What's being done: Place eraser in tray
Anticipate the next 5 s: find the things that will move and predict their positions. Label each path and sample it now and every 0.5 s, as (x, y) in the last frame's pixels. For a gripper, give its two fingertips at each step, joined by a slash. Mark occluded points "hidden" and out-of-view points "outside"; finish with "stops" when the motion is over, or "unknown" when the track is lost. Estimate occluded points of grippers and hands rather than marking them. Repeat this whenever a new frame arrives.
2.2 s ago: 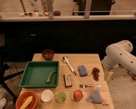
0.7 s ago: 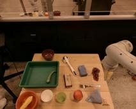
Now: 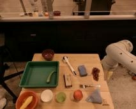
robot's right gripper: (105, 80)/(101, 64) (101, 81)/(90, 67) (98, 81)/(82, 73) (98, 81)/(82, 74) (90, 77)/(74, 73) (87, 76)/(72, 73) (85, 76)/(70, 73) (83, 76)/(68, 74) (81, 77)/(67, 75) (79, 77)/(65, 76) (75, 77)/(62, 76)

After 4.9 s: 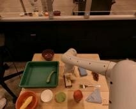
rectangular wooden eraser: (68, 80) (68, 80) (68, 81) (69, 79) (70, 77) (66, 75) (58, 76) (57, 76) (53, 75) (48, 73) (45, 72)
robot's right gripper: (76, 77)/(62, 76) (73, 78)/(60, 77) (71, 78)/(63, 78) (67, 76)/(67, 76) (69, 73)/(68, 73) (67, 72)/(66, 72) (59, 72)/(58, 72) (58, 72)/(57, 72) (55, 72)/(54, 71) (47, 70)/(47, 69) (46, 69)/(45, 68)

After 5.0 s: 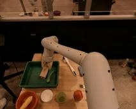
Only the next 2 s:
robot's right gripper: (46, 69)/(45, 68) (45, 69)/(44, 69) (47, 70)/(43, 68) (50, 71)/(39, 67) (51, 72)/(39, 66)

